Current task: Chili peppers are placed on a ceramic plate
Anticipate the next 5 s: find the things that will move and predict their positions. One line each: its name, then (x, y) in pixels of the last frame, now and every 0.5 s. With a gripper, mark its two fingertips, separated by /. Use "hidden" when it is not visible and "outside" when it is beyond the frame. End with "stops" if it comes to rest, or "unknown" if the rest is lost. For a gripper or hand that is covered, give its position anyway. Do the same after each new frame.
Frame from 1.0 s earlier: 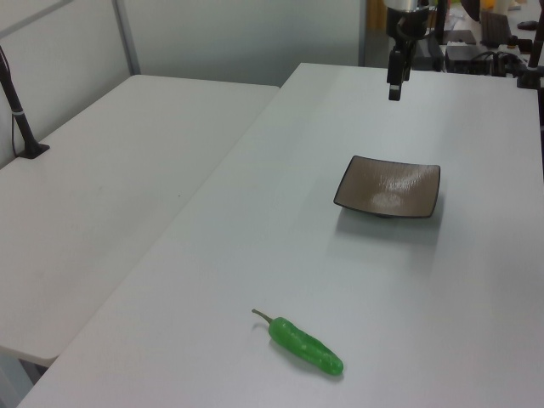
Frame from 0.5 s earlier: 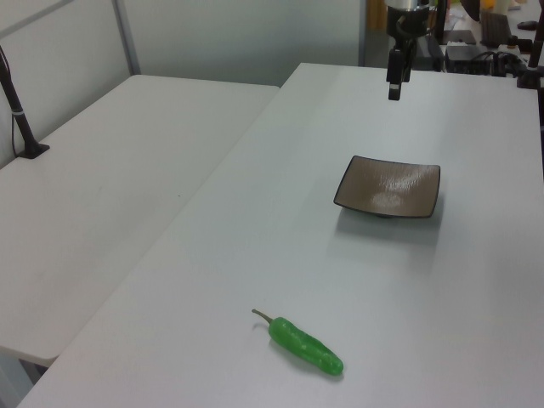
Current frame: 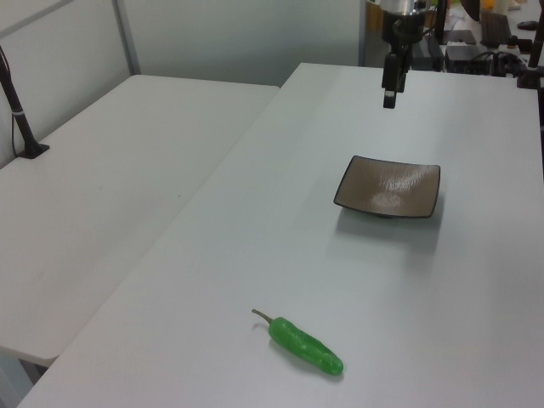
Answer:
green chili pepper: (303, 344) (303, 344) (303, 344) (303, 344) (303, 344) (303, 344) (303, 344) (300, 335) (304, 291) (330, 234) (359, 189)
gripper: (399, 93)/(390, 108) (357, 146)/(341, 162) (335, 202)/(319, 223) (316, 249)/(294, 271) (310, 288)/(285, 313) (306, 312)/(282, 339) (303, 339)/(287, 361) (296, 343)/(287, 355) (287, 300)/(279, 310) (329, 240)/(326, 253) (350, 192)/(351, 204)

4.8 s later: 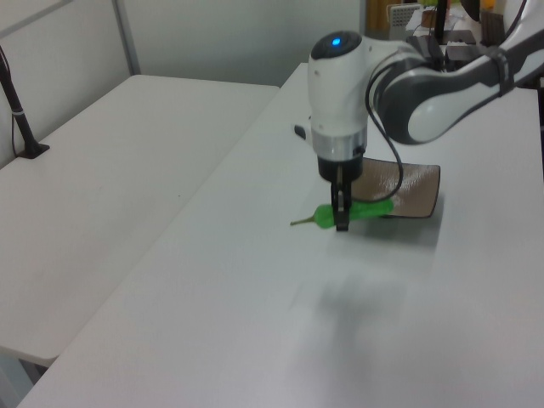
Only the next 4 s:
green chili pepper: (350, 212) (370, 158) (387, 147) (387, 182) (388, 193) stops
gripper: (343, 220)/(342, 232) (362, 167)/(363, 178) (380, 154)/(381, 164) (377, 148)/(380, 172) (374, 138)/(373, 163) (378, 110)/(369, 131) (390, 88)/(378, 103) (402, 86)/(395, 103) (402, 85)/(396, 103)

